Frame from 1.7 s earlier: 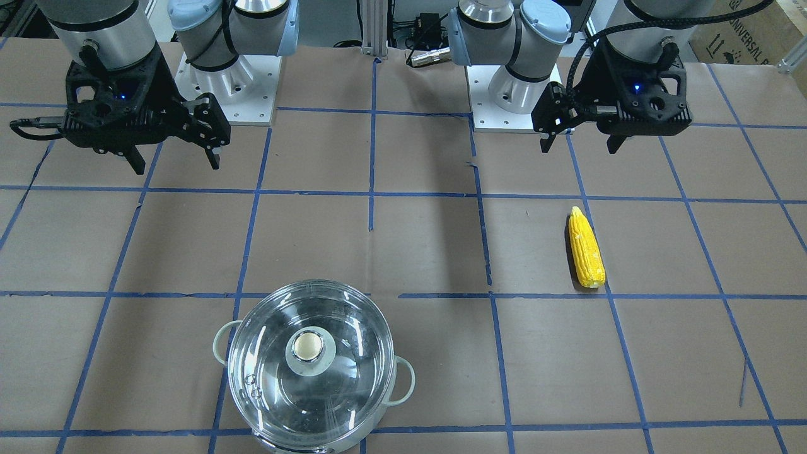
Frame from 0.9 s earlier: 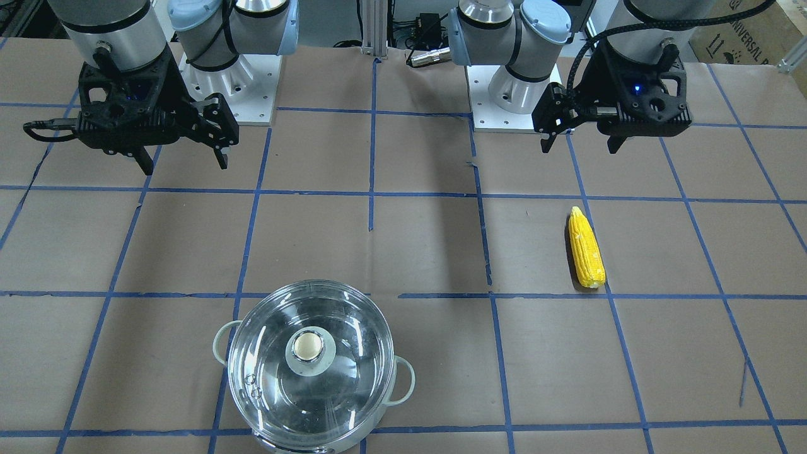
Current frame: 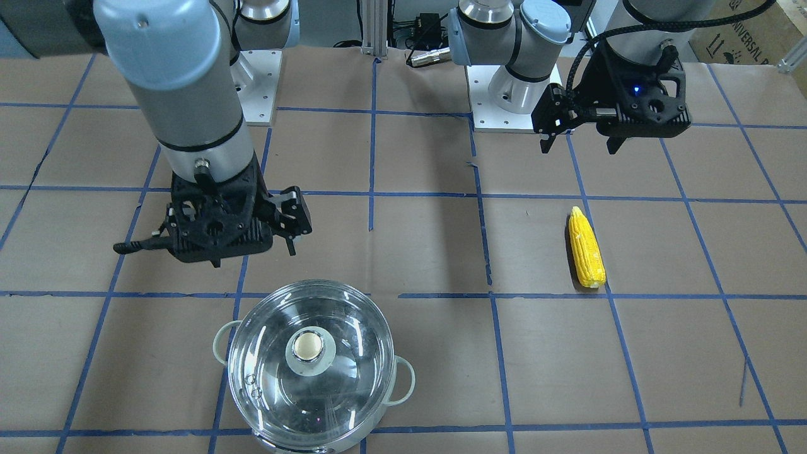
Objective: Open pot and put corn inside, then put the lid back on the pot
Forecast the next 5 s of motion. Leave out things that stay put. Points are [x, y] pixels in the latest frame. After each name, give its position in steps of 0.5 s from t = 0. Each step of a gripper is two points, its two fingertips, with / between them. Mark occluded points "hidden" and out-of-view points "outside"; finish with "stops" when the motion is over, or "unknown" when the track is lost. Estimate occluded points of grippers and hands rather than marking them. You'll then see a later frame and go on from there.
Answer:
glass pot lid: [310, 363] [310, 363] [310, 363] [310, 363] [310, 363] [289, 348] [257, 327] [225, 305] [216, 236] [213, 163] [214, 167]
robot's left gripper: [606, 150]/[545, 149] [606, 152]/[545, 151] [606, 152]/[545, 151] [606, 152]/[546, 151] [607, 152]/[547, 152] [608, 153]/[548, 152] [609, 153]/[549, 153] [614, 156]/[554, 154] [639, 201]/[587, 196] [628, 252]/[583, 245] [612, 269]/[571, 261]
robot's right gripper: [291, 253]/[222, 263] [320, 321]/[253, 334] [333, 350]/[268, 363] [336, 351]/[273, 363] [339, 344]/[280, 356] [327, 350]/[293, 357] [319, 351]/[286, 359] [257, 309]/[218, 317] [225, 171]/[184, 178] [230, 145]/[192, 150] [232, 150]/[195, 155]

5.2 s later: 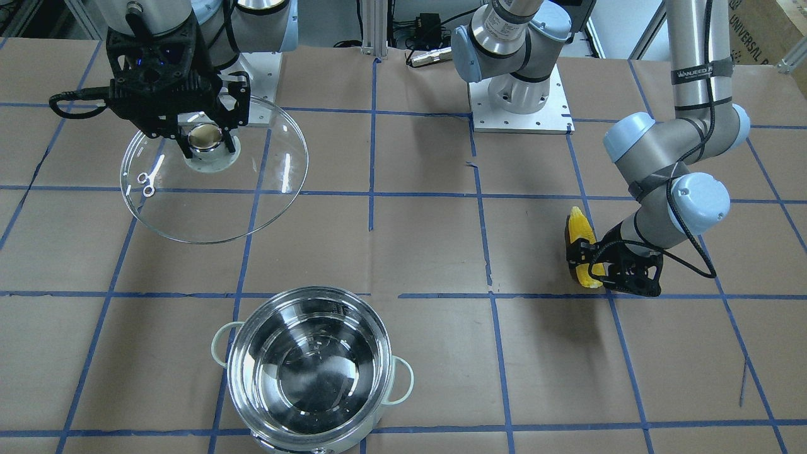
glass pot lid: [214, 169] [209, 183] [203, 202] [202, 217] [204, 221] [206, 222] [206, 223] [216, 234] [230, 249] [246, 269] [272, 335]
yellow corn cob: [584, 248] [581, 249] [555, 253] [515, 277] [433, 329] [344, 375] [329, 379] [318, 380] [308, 378] [299, 376] [299, 376]
robot's left gripper: [607, 271]/[570, 264] [596, 271]/[576, 267] [575, 272]/[561, 271] [532, 293]/[517, 292] [435, 362]/[418, 360] [360, 372]/[342, 370] [348, 385]/[323, 382] [379, 385]/[316, 378] [487, 350]/[421, 339] [580, 245]/[514, 236] [601, 162]/[536, 155]
robot's right gripper: [231, 150]/[193, 156] [226, 164]/[188, 169] [221, 185]/[182, 191] [220, 202]/[180, 208] [222, 207]/[183, 212] [223, 208]/[185, 214] [225, 209]/[186, 215] [225, 209]/[186, 215] [230, 211]/[191, 218] [260, 250]/[222, 258] [284, 323]/[247, 332]

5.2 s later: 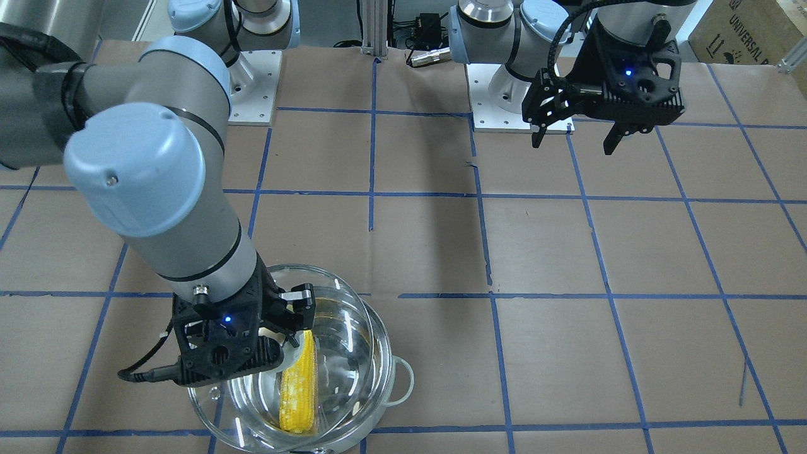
glass pot lid: [281, 358] [299, 365] [312, 371] [313, 371] [311, 372] [309, 370] stops
robot's left gripper: [603, 151]/[538, 145] [605, 163]/[539, 160] [604, 179]/[539, 176] stops
robot's right gripper: [295, 341]/[258, 350] [318, 363]/[282, 371] [329, 362]/[295, 369] [330, 360]/[297, 368] [328, 362]/[295, 369] [324, 354]/[291, 361] [323, 349]/[291, 356] [322, 346]/[290, 353] [329, 351]/[274, 364] [338, 350]/[274, 365] [342, 330]/[281, 345]

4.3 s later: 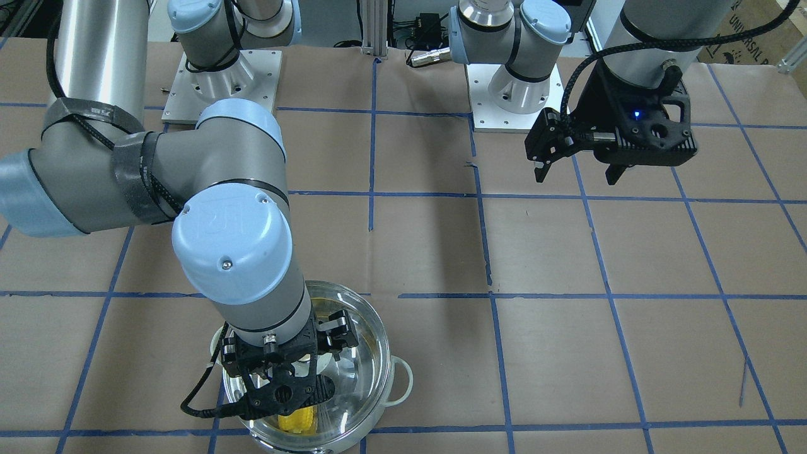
robot's right gripper: [334, 354]/[269, 370] [343, 337]/[281, 352] [343, 322]/[283, 337] [348, 321]/[288, 336] [351, 328]/[291, 344] [351, 336]/[290, 352] [358, 327]/[298, 343] [346, 332]/[283, 349] [297, 321]/[224, 337] [240, 258]/[166, 267] [226, 218]/[153, 226]

